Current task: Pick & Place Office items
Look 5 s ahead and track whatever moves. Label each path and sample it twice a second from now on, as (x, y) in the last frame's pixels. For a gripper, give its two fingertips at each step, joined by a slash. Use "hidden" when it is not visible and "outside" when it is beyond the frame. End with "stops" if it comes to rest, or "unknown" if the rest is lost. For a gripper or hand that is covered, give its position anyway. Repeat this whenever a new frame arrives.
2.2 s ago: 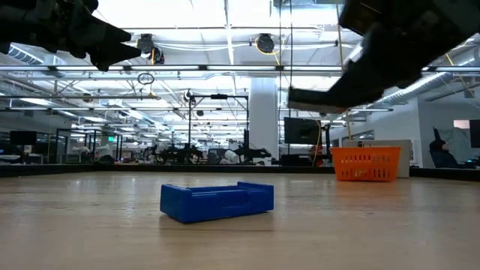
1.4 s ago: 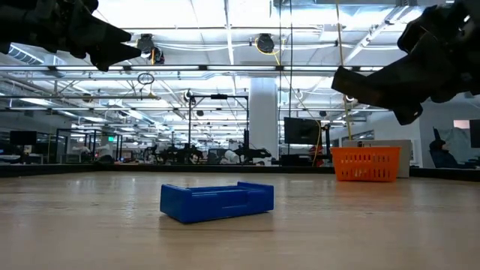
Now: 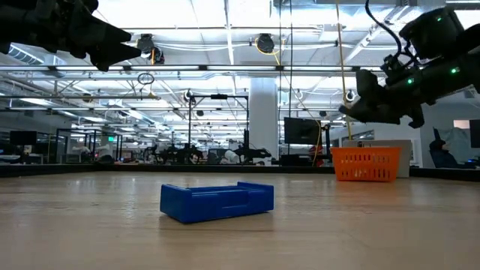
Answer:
flat black and white eraser: (357, 113) (373, 131) hidden hidden hidden hidden hidden hidden hidden hidden hidden
blue plastic box: (217, 202) (217, 202) (217, 202) (217, 202) (217, 202) (217, 202) (217, 202) (217, 202) (217, 202) (224, 201) (230, 200)
robot's right gripper: (348, 119)/(357, 124) (362, 134)/(373, 138) (377, 148)/(389, 149) (375, 147)/(389, 149) (336, 101)/(342, 110) (344, 27)/(335, 46) outside outside (242, 106)/(215, 114) (230, 231)/(214, 207) (245, 249)/(226, 229)

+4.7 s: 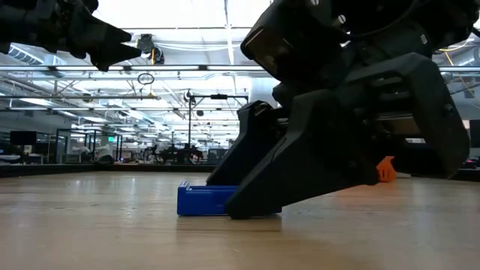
blue plastic box: (229, 200) (230, 200) (234, 201) (235, 202) (235, 202) (238, 195) (250, 160) (270, 121) (319, 67) (397, 33) (389, 41)
robot's right gripper: (238, 243)/(216, 219) (254, 258)/(234, 237) (250, 256)/(235, 236) (249, 255)/(236, 238) (249, 255)/(236, 238) (249, 255)/(236, 238) (246, 246)/(234, 230) (259, 145)/(245, 146) (316, 88)/(294, 97) (394, 43)/(370, 61) (388, 47)/(370, 62)

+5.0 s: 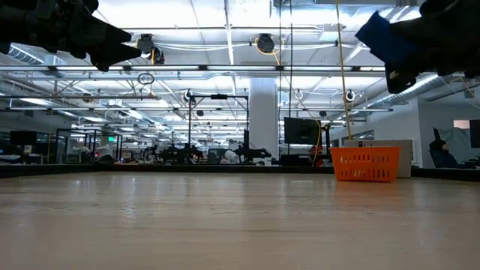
blue plastic box: (389, 41) (367, 62) (365, 60) (362, 59) (360, 57) (368, 106) hidden hidden hidden hidden hidden
robot's right gripper: (388, 47)/(370, 62) (355, 65)/(355, 75) (357, 75)/(364, 81) (369, 80)/(379, 84) (351, 63)/(360, 66) (355, 111)/(365, 114) (380, 144)/(391, 144) (379, 154)/(391, 154) (374, 151)/(389, 152) (332, 102)/(342, 114) (321, 62)/(322, 86)

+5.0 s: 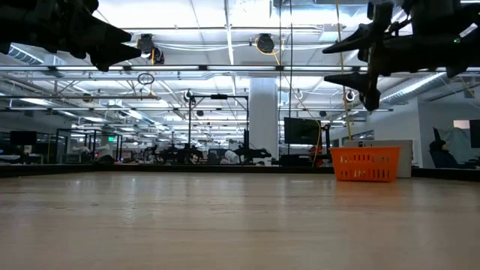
robot's left gripper: (141, 52)/(131, 38) (141, 52)/(131, 38) (141, 52)/(131, 38) (140, 55)/(129, 43) (140, 68)/(129, 54) (131, 82)/(118, 70) (123, 74)/(109, 61) stops
robot's right gripper: (321, 62)/(322, 86) (378, 64)/(367, 101) outside/(393, 17) (406, 7)/(382, 31) (411, 2)/(389, 24) (407, 13)/(388, 33) (395, 44)/(379, 58) (385, 65)/(372, 74) (385, 91)/(372, 97) stops

